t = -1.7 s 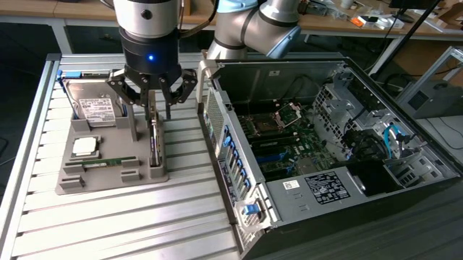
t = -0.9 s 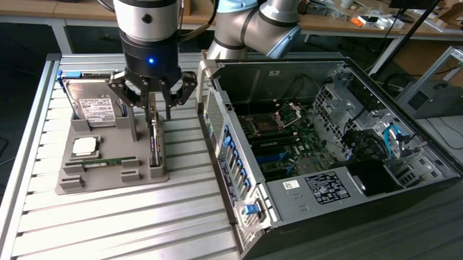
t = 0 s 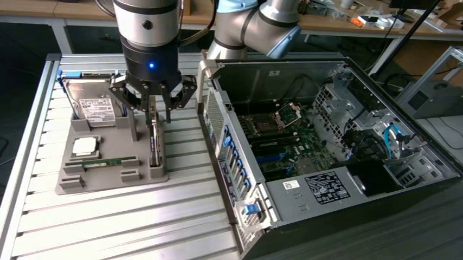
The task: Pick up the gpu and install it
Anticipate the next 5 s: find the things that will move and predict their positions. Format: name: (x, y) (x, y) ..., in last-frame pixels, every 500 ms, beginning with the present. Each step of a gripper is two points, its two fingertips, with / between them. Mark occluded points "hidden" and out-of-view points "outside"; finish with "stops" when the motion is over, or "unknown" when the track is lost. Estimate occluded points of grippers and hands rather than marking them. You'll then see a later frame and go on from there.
gripper: (167, 120)/(149, 120) (167, 121)/(149, 122) (167, 122)/(149, 123) (167, 123)/(149, 124) (167, 124)/(149, 125) (167, 125)/(149, 126) (167, 126)/(149, 127) (167, 127)/(150, 128) (167, 128)/(150, 129) (167, 129)/(150, 130) (167, 132)/(150, 133)

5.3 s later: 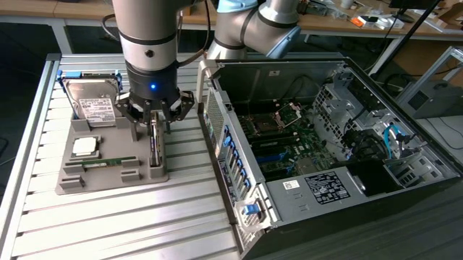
gripper: (167, 131)/(150, 132) (160, 129)/(144, 130) (160, 130)/(144, 131) (160, 131)/(144, 132) (160, 132)/(144, 133) (159, 132)/(144, 133) (156, 133)/(148, 133) stops

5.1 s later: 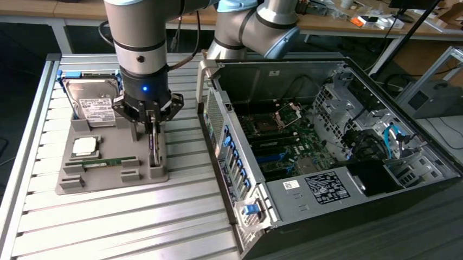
gripper: (156, 130)/(148, 131) (156, 129)/(148, 130) (156, 128)/(147, 128) (156, 127)/(147, 128) (156, 127)/(147, 127) (156, 126)/(147, 126) (155, 124)/(147, 124) (155, 123)/(147, 123) stops

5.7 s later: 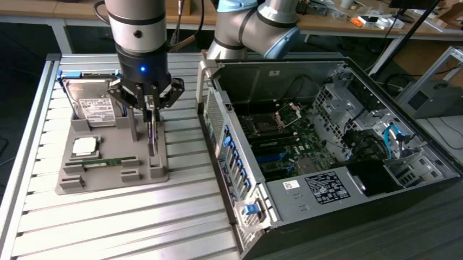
graphics card: (152, 120) (152, 119) (152, 117) (152, 116) (152, 115) (151, 113) (151, 112) (151, 110) (151, 108) (150, 106) (150, 104)
gripper: (155, 118)/(146, 118) (155, 116)/(146, 117) (155, 115)/(146, 116) (155, 114)/(146, 114) (155, 112)/(146, 113) (155, 111)/(146, 111) (155, 109)/(146, 110) (154, 107)/(145, 108) (154, 105)/(145, 106) (154, 103)/(145, 104) (154, 101)/(145, 102)

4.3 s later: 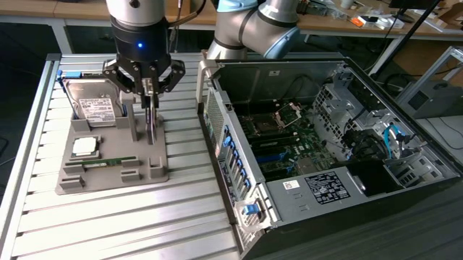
graphics card: (150, 107) (150, 105) (150, 103) (150, 101) (150, 99) (150, 98) (150, 96) (150, 94) (150, 92) (149, 90) (149, 89)
gripper: (154, 104)/(145, 105) (154, 102)/(145, 102) (154, 100)/(145, 101) (154, 99)/(144, 99) (154, 96)/(144, 97) (154, 95)/(144, 95) (153, 93)/(144, 93) (153, 90)/(144, 90) (153, 89)/(143, 89) (153, 86)/(143, 86) (153, 84)/(143, 84)

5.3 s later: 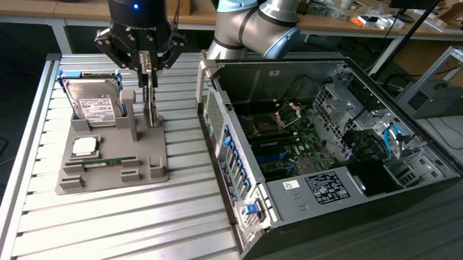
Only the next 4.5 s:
graphics card: (149, 87) (149, 85) (148, 82) (148, 80) (148, 78) (148, 76) (147, 74) (147, 72) (147, 70) (147, 67)
gripper: (153, 83)/(143, 83) (153, 80)/(143, 80) (152, 78)/(142, 78) (152, 75)/(142, 75) (152, 73)/(142, 73) (152, 71)/(142, 71) (152, 68)/(141, 68) (152, 66)/(141, 66) (152, 63)/(141, 63) (151, 61)/(141, 61)

